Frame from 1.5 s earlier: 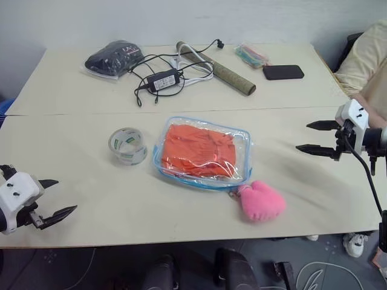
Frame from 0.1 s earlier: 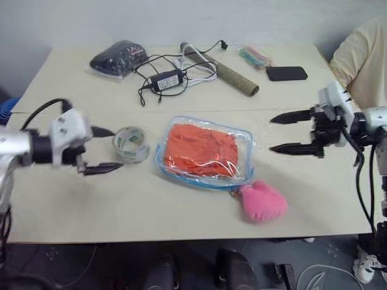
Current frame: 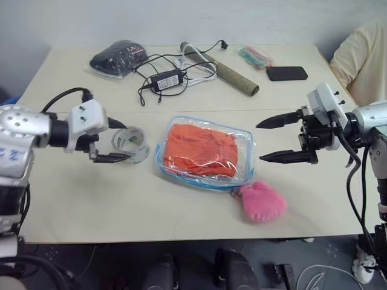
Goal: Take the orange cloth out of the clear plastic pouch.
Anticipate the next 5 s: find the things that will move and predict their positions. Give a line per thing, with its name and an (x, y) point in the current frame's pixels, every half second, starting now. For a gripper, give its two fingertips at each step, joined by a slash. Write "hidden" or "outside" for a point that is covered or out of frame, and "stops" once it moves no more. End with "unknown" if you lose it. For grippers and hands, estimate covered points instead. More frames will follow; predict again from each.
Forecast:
clear tape roll: (129, 146) (115, 149) (101, 153) (24, 180) (8, 191) (10, 187) (12, 184) (16, 182) (16, 182) hidden hidden
left gripper: (127, 127)/(132, 156) (117, 144)/(120, 163) (106, 161)/(108, 170) (25, 179)/(34, 192) (7, 170)/(23, 197) (79, 147)/(85, 182) (174, 148)/(167, 174) (178, 159)/(175, 174) (172, 173)/(173, 186) (158, 173)/(160, 195) (144, 173)/(147, 205)
right gripper: (256, 127)/(259, 158) (247, 127)/(250, 159) (238, 126)/(241, 161) (218, 129)/(226, 165) (222, 133)/(229, 167) (245, 139)/(248, 171) (262, 141)/(260, 173) (260, 141)/(257, 174) (260, 150)/(258, 181) (267, 168)/(265, 195) (273, 187)/(272, 209)

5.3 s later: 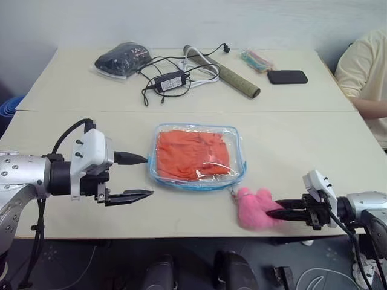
pink plush keychain: (258, 210) (242, 193) (239, 207) (240, 228) (215, 225) (201, 215) (202, 212) (199, 208) (177, 202) (144, 192) (127, 186)
left gripper: (148, 161)/(154, 192) (149, 156)/(155, 186) (151, 158)/(157, 188) (155, 160)/(160, 191) (159, 163)/(163, 194) (169, 169)/(173, 200) (182, 175)/(185, 205) (191, 190)/(189, 219) (172, 196)/(169, 219) (135, 190)/(136, 204) (117, 185)/(122, 195)
right gripper: (272, 202)/(265, 213) (256, 187)/(249, 196) (253, 201)/(252, 211) (253, 219)/(249, 231) (228, 215)/(222, 226) (214, 203)/(209, 223) (230, 188)/(228, 211) (238, 171)/(240, 194) (240, 169)/(243, 186) (243, 173)/(246, 181) (244, 173)/(247, 181)

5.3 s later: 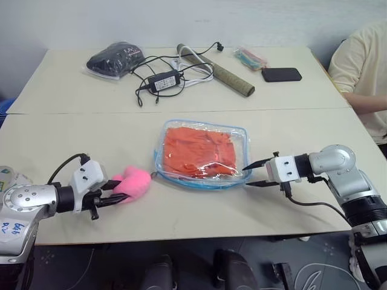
clear plastic pouch with blue trim: (204, 155) (204, 155) (205, 155) (208, 154) (212, 153) (215, 152) (217, 151) (215, 150) (215, 151) (209, 142) (208, 152)
orange cloth: (200, 153) (200, 153) (200, 153) (204, 151) (206, 150) (210, 150) (210, 149) (207, 149) (215, 161) (243, 179) (291, 147)
pink plush keychain: (131, 184) (133, 183) (131, 186) (133, 185) (137, 184) (141, 185) (146, 187) (153, 185) (161, 182) (160, 183) (153, 194)
left gripper: (123, 182)/(130, 196) (121, 160)/(129, 189) (180, 156)/(175, 183) (184, 163)/(182, 175) (192, 155)/(193, 159) (198, 153)/(200, 157) (206, 149)/(207, 153) (209, 147)/(210, 151) (205, 146)/(206, 150) (194, 145)/(195, 149) (190, 167)/(192, 171)
right gripper: (242, 170)/(246, 184) (250, 161)/(248, 193) (242, 160)/(236, 190) (242, 159)/(235, 185) (224, 179)/(222, 190) (220, 160)/(215, 177) (218, 156)/(210, 170) (205, 157)/(206, 161) (215, 167)/(218, 170) (252, 176)/(256, 181) (290, 146)/(296, 152)

